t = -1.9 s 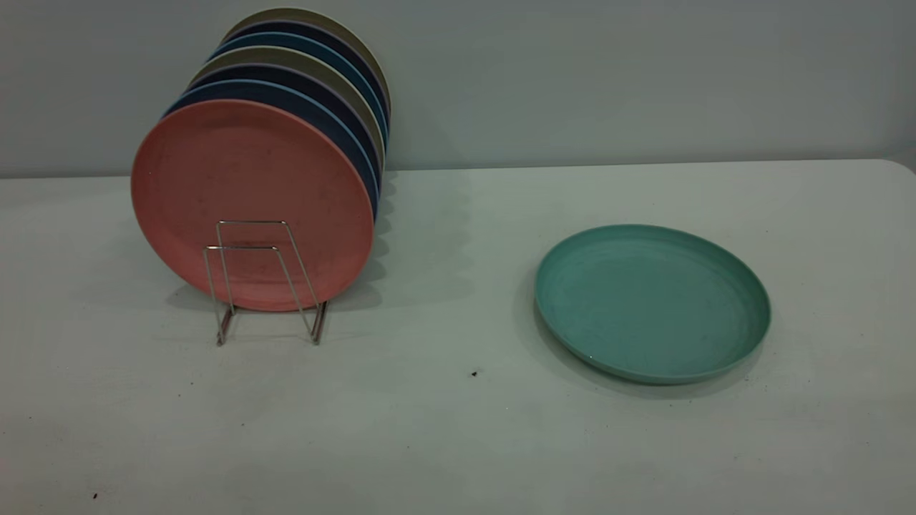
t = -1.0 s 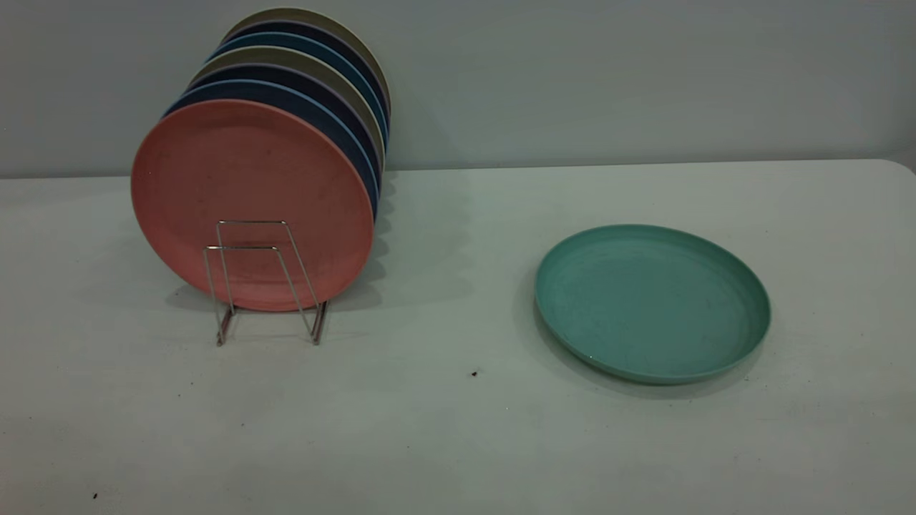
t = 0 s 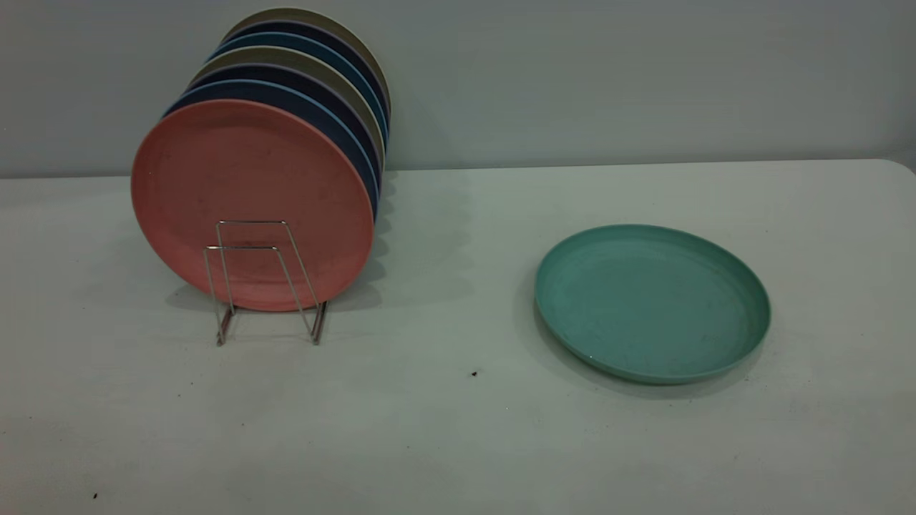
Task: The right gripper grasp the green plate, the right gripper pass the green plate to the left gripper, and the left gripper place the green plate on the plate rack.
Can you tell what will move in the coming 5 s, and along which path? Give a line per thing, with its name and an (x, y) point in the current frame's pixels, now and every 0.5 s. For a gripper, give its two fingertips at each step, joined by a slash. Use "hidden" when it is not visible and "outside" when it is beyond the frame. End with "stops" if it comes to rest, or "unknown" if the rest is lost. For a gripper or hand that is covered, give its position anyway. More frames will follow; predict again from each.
green plate: (653, 303) (653, 303) (653, 303) (653, 303) (653, 303) (656, 307) (665, 318) (554, 285) (433, 247) (336, 216) (317, 208)
robot's left gripper: outside outside outside/(31, 85) outside/(30, 70) outside/(30, 68) outside/(30, 68) (25, 88)/(66, 57) (207, 173)/(236, 144) (233, 250)/(263, 224) (238, 247)/(262, 225) (224, 242)/(233, 238)
robot's right gripper: outside outside (810, 180)/(867, 201) (799, 267)/(839, 296) (777, 290)/(811, 317) (717, 309)/(737, 323) (756, 309)/(757, 309) (683, 229)/(684, 229) (560, 220)/(561, 221) (471, 189)/(473, 191) (469, 192)/(504, 217)

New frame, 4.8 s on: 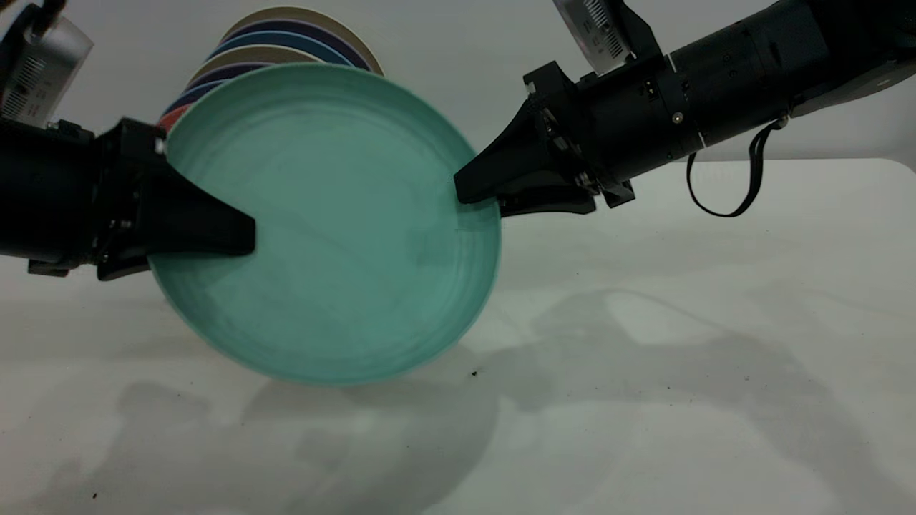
green plate: (325, 225) (299, 173) (229, 126) (196, 114) (209, 146) (223, 178) (233, 201) (238, 211) (243, 221) stops
robot's left gripper: (237, 243)/(245, 237) (225, 161)/(233, 163) (187, 106)/(186, 116) (156, 13)/(155, 25) (172, 47)/(172, 58) (194, 92)/(195, 102) (208, 150)/(208, 160) (210, 150)/(211, 174) (192, 102)/(190, 144) (6, 73)/(42, 95) outside
robot's right gripper: (465, 185)/(484, 201) (545, 181)/(581, 207) (654, 213)/(689, 230) (664, 222)/(701, 237) (672, 232)/(708, 243) (673, 233)/(708, 244) (673, 233)/(709, 244) (673, 233)/(709, 245) (673, 234)/(710, 245) (724, 210)/(766, 214) outside

